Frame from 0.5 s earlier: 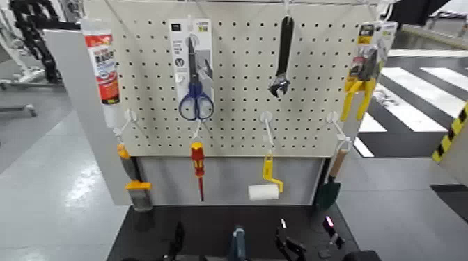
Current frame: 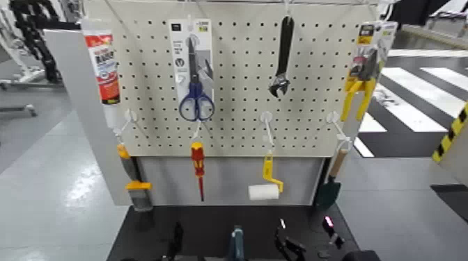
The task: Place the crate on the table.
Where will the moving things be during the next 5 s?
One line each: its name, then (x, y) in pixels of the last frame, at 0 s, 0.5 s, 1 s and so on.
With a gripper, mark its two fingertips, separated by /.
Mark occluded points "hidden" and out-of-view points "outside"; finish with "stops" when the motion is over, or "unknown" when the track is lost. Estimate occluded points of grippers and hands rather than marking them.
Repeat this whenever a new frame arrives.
dark blue crate with handle: (237, 254) (230, 253) (224, 252) (221, 251) (220, 246) (222, 241) (222, 237) (222, 233) (222, 234) stops
robot's left gripper: outside outside (241, 258)/(241, 256) (234, 252)/(234, 250) (234, 239)/(234, 238) (234, 230)/(234, 229) (235, 220)/(235, 219) (237, 214)/(237, 213) (236, 214)/(236, 213) (236, 216)/(235, 215) (234, 219)/(234, 218)

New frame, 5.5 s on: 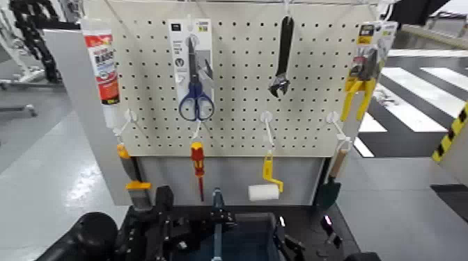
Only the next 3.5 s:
robot's left gripper: (233, 219)/(232, 217) (233, 222)/(228, 207) (218, 224)/(221, 204) (196, 208)/(212, 199) (165, 210)/(196, 211) (138, 203)/(180, 212) (110, 231)/(160, 232) (102, 236)/(156, 234)

